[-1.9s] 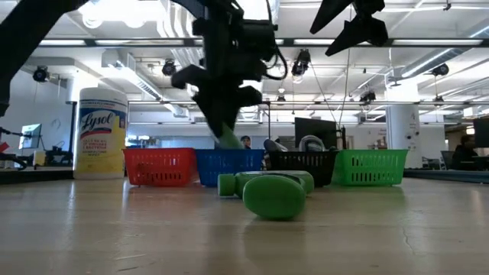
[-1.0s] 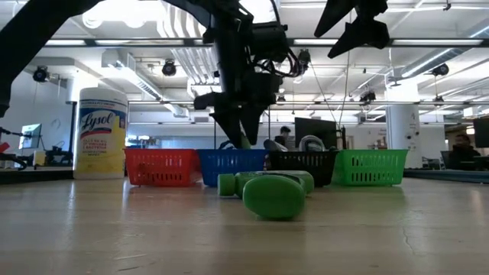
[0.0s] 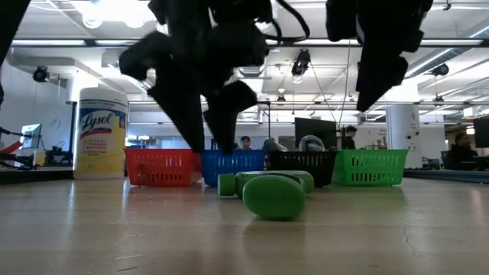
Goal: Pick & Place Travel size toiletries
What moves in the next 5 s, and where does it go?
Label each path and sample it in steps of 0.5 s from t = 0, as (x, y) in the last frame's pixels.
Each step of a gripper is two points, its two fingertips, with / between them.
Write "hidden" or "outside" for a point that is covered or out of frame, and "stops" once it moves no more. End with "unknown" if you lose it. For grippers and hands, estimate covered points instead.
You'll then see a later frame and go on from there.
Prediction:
small green bottle: (266, 184) (266, 184) (266, 184) (266, 184) (267, 117) (269, 85) (270, 63) (271, 41) (270, 43) (256, 53) (236, 103)
robot's left gripper: (231, 153)/(204, 150) (236, 167)/(238, 168) (255, 178)/(260, 182) (257, 196)/(260, 203) (257, 140)/(260, 140) (265, 57)/(267, 49) (264, 52)/(265, 46) (267, 53)/(267, 46) (264, 54)/(266, 46) (183, 49)/(187, 46) (144, 46)/(141, 34)
robot's right gripper: (358, 92)/(359, 110) (364, 112)/(358, 126) (361, 114)/(345, 127) (358, 123)/(332, 129) (353, 71)/(332, 92) (309, 22)/(296, 48) (293, 24)/(286, 52) (289, 30)/(284, 48) (288, 33)/(285, 45) (260, 42)/(271, 55) (229, 103)/(246, 108)

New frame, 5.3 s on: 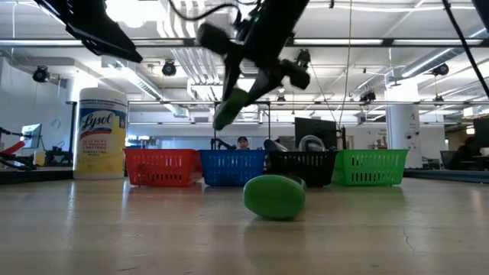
small green bottle: (231, 108) (243, 136) hidden hidden hidden hidden hidden hidden hidden hidden hidden
small green bottle: (274, 196) (274, 196) (274, 196) (274, 196) (274, 196) (274, 196) (269, 192) (280, 191) (278, 186) (262, 102) (262, 28)
robot's left gripper: (140, 57)/(134, 46) (156, 61)/(154, 49) (156, 66)/(153, 53) (180, 93)/(179, 73) (205, 134)/(235, 110) (243, 184)/(302, 169) (232, 220)/(289, 216) (247, 212)/(272, 225) (256, 206)/(276, 214) (231, 127)/(245, 125) (259, 34)/(271, 14)
robot's right gripper: (226, 98)/(243, 104) (236, 120)/(254, 127) (235, 125)/(259, 132) (302, 118)/(326, 118) (391, 116)/(408, 119) (395, 121)/(414, 125) (393, 120)/(409, 123) (388, 115)/(399, 122) (390, 114)/(401, 122) (397, 95)/(405, 121) outside/(336, 40)

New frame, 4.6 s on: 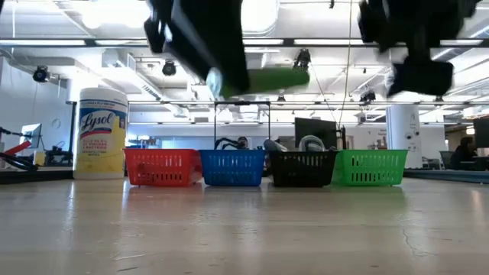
small green bottle: (258, 81) (263, 15) hidden hidden hidden (288, 1) (291, 1) (294, 2) (310, 18) (303, 22) (296, 18)
robot's left gripper: (231, 103)/(245, 97) (257, 25)/(269, 1) outside (286, 0)/outside (285, 7)/outside (289, 7)/outside (287, 12)/outside (290, 12)/outside (263, 34)/(278, 1) (263, 30)/(278, 6) (277, 43)/(295, 12)
robot's right gripper: (381, 66)/(389, 104) outside/(331, 34) outside/(308, 2) outside/(303, 1) outside outside/(307, 0) outside outside (317, 19)/(311, 34) (309, 10)/(304, 28) outside/(305, 17)

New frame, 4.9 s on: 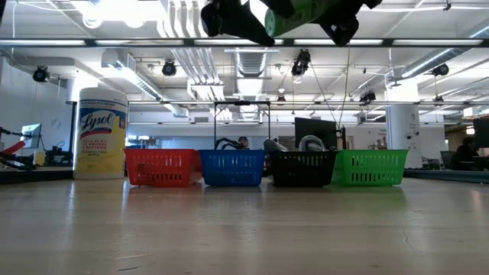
small green bottle: (301, 13) (277, 40) (254, 68) (235, 89) hidden hidden hidden hidden hidden hidden hidden
robot's left gripper: (270, 43)/(290, 18) (290, 36)/(303, 8) (282, 44)/(291, 29) (223, 113)/(239, 107) (223, 151)/(240, 142) (229, 135)/(250, 123) (235, 12)/outside outside (132, 25)/outside (130, 65)/(122, 43) (127, 83)/(120, 62)
robot's right gripper: outside/(304, 19) outside/(305, 17) (314, 1)/(305, 27) (329, 23)/(333, 48) (332, 29)/(336, 52) (336, 30)/(338, 53) outside/(355, 19) outside/(406, 18) outside/(399, 25) (407, 7)/(390, 31) (402, 16)/(388, 36)

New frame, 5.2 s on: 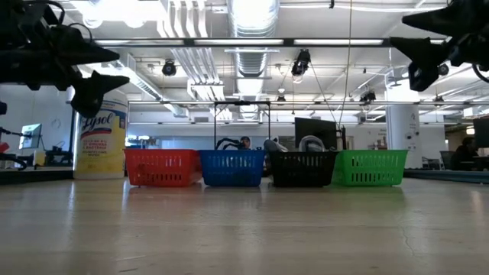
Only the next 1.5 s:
robot's right gripper: (401, 22)/(389, 40) (388, 59)/(382, 70) (386, 63)/(383, 69) (385, 64)/(383, 68)

